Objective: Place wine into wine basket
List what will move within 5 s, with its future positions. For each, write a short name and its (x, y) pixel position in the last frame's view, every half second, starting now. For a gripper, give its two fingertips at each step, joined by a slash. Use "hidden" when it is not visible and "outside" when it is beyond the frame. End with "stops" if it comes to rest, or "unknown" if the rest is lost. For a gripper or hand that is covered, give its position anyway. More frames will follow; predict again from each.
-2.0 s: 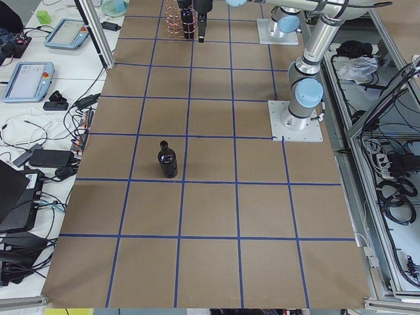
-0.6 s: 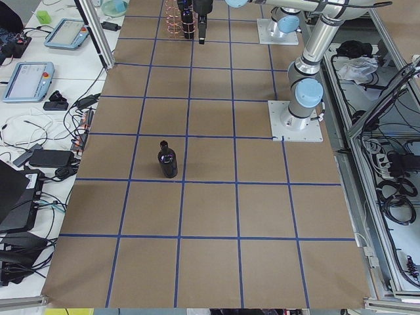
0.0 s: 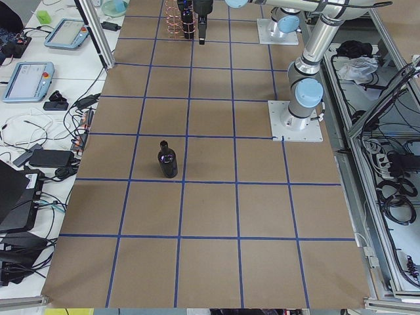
robot's left gripper: (202, 45)/(203, 32) (196, 56)/(197, 42) (183, 92)/(186, 76) (172, 123)/(175, 104) (163, 142)/(166, 123) (162, 150)/(165, 131) (162, 153)/(164, 137) (163, 154)/(165, 142) (165, 155)/(166, 143) stops

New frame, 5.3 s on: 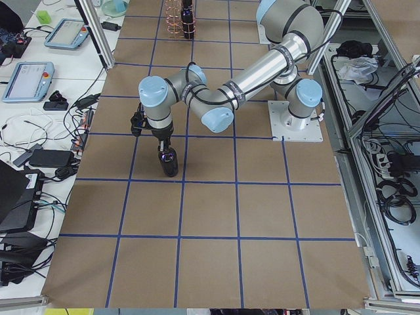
dark wine bottle: (168, 159) (167, 128) (169, 101) (178, 83) (191, 76) (205, 77) (219, 77) (222, 78) stops
robot's left gripper: (167, 147)/(168, 140) (164, 118)/(165, 112) (173, 82)/(173, 76) (189, 59)/(189, 54) (211, 53)/(210, 49) (220, 58)/(219, 54) (223, 63)/(222, 59) (224, 64)/(223, 60) (224, 65)/(223, 61) (223, 64)/(221, 55) (216, 53)/(213, 41)

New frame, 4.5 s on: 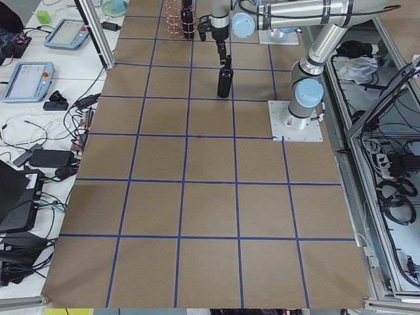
robot's left gripper: (223, 65)/(221, 56) (217, 53)/(213, 41) (201, 64)/(198, 49) (204, 78)/(199, 63) (209, 83)/(203, 68) (209, 86)/(205, 71) stops
robot's right gripper: outside outside outside (223, 22)/(225, 12) (227, 41)/(229, 32) (228, 57)/(230, 47) (228, 63)/(229, 51) (226, 66)/(228, 55) (226, 67)/(227, 57) (226, 67)/(227, 58) (227, 67)/(228, 60)

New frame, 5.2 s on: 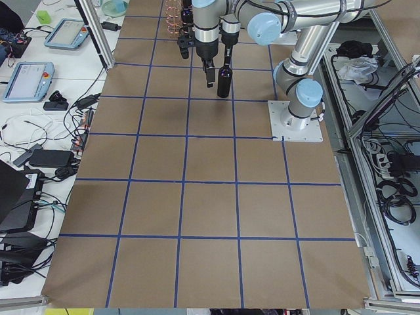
dark wine bottle: (225, 79) hidden hidden hidden hidden hidden hidden hidden (183, 2) (184, 5) (184, 8)
robot's left gripper: (210, 87)/(206, 72) (210, 87)/(206, 72) (210, 87)/(206, 72) (208, 82)/(204, 67) (208, 67)/(204, 52) (213, 58)/(208, 44) stops
robot's right gripper: (227, 67)/(227, 61) (227, 66)/(227, 62) (221, 41)/(222, 37) (211, 0)/outside outside outside outside outside outside outside outside

